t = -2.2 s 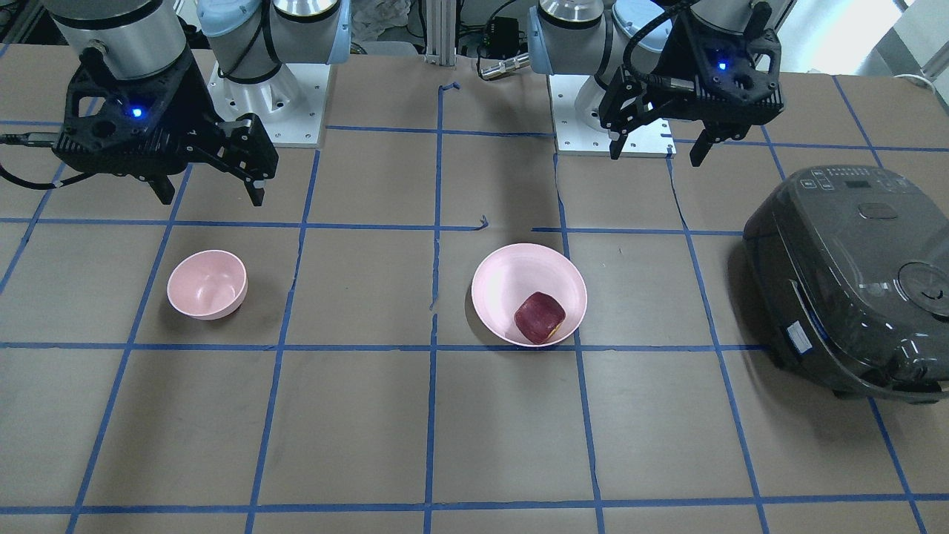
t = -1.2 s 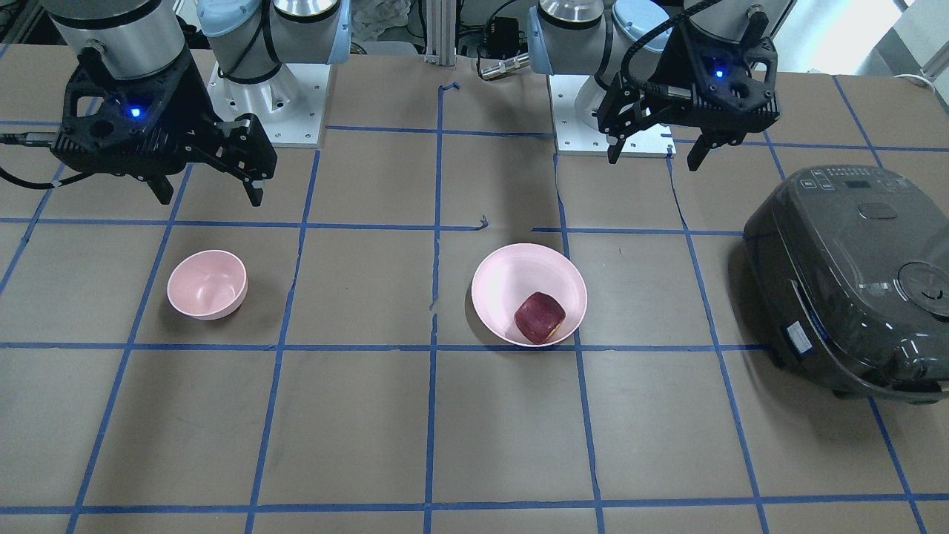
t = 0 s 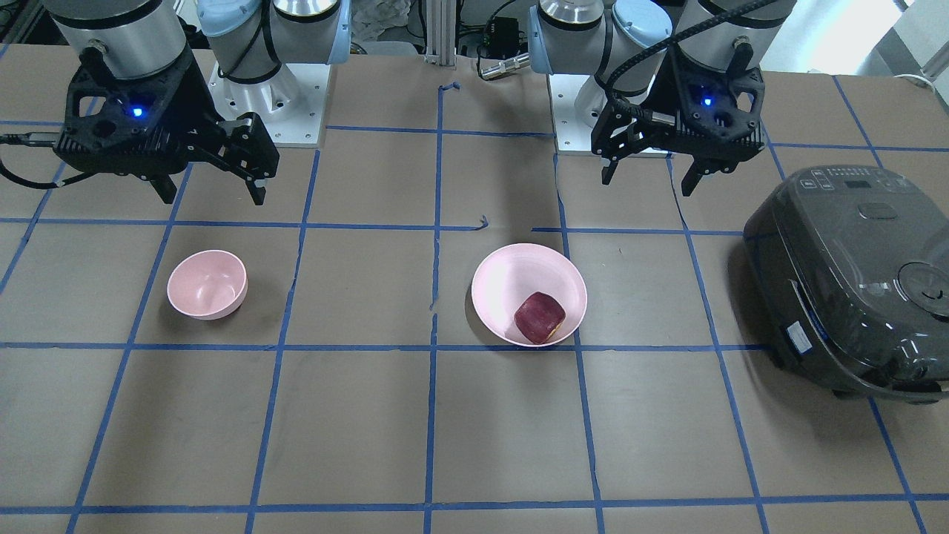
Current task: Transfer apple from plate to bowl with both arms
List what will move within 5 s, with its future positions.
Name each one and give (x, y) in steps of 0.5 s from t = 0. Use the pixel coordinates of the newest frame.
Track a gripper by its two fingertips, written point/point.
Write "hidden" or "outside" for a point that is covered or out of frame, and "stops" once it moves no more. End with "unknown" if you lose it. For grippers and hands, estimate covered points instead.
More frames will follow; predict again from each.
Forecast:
dark red apple: (540, 316) (540, 316) (540, 316) (540, 316) (540, 316) (540, 316) (538, 317) (537, 317) (535, 317) (525, 316) (513, 313)
small pink bowl: (206, 285) (206, 285) (206, 285) (206, 285) (206, 285) (206, 285) (205, 288) (203, 292) (219, 295) (259, 294) (307, 291)
robot's left gripper: (681, 188)/(608, 179) (680, 195)/(607, 186) (680, 195)/(607, 185) (639, 236)/(573, 215) (599, 288)/(543, 264) (566, 317)/(516, 293) (556, 329)/(509, 304) (554, 323)/(509, 299) (550, 326)/(518, 306) (551, 327)/(517, 307) (548, 320)/(510, 303)
robot's right gripper: (258, 198)/(177, 197) (258, 198)/(177, 197) (259, 197)/(178, 196) (256, 206)/(176, 205) (216, 251)/(148, 250) (201, 279)/(148, 275) (195, 294)/(163, 293) (178, 294)/(174, 294) (181, 295)/(179, 295) (263, 295)/(260, 295) (338, 280)/(335, 280)

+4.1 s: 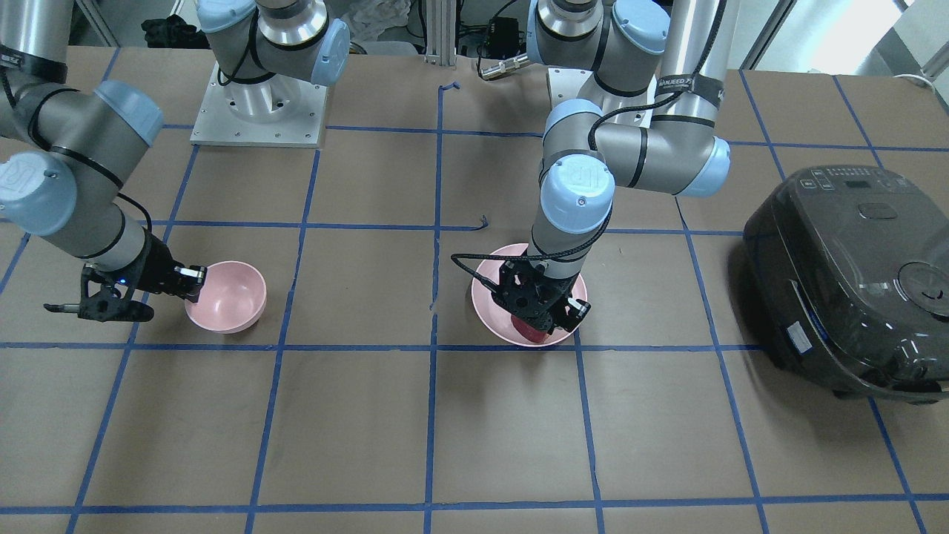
dark red apple: (534, 317) (522, 315) (509, 313) (497, 310) (427, 283) (403, 282) (386, 286) (371, 289) stops
small pink bowl: (225, 297) (273, 293) (321, 290) (369, 286) stops
robot's left gripper: (550, 326)/(517, 306) (552, 328)/(517, 308) (539, 316)/(500, 301) (499, 305)/(458, 295) (447, 282)/(405, 275) (413, 270)/(372, 268) (395, 274)/(355, 274) (393, 284)/(354, 285) (408, 293)/(359, 290) (456, 295)/(396, 288) (557, 262)/(492, 253)
robot's right gripper: (195, 296)/(192, 296) (295, 290)/(293, 290) (345, 279)/(336, 278) (333, 287)/(286, 285) (271, 239)/(199, 231) (250, 179)/(168, 171) (250, 172)/(168, 163) stops

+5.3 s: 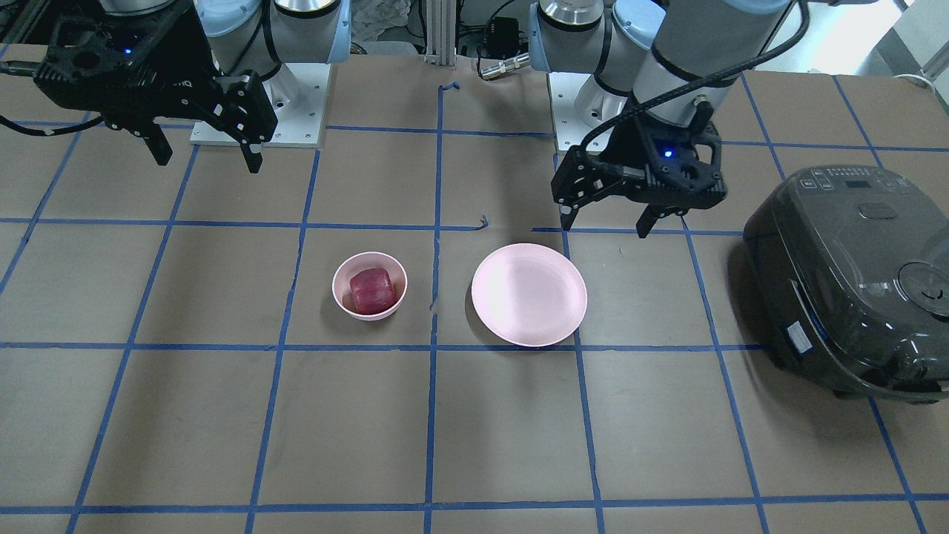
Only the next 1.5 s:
robot's left gripper: (628, 236)/(559, 230) (674, 210)/(600, 206) (686, 205)/(611, 201) (691, 207)/(615, 201)

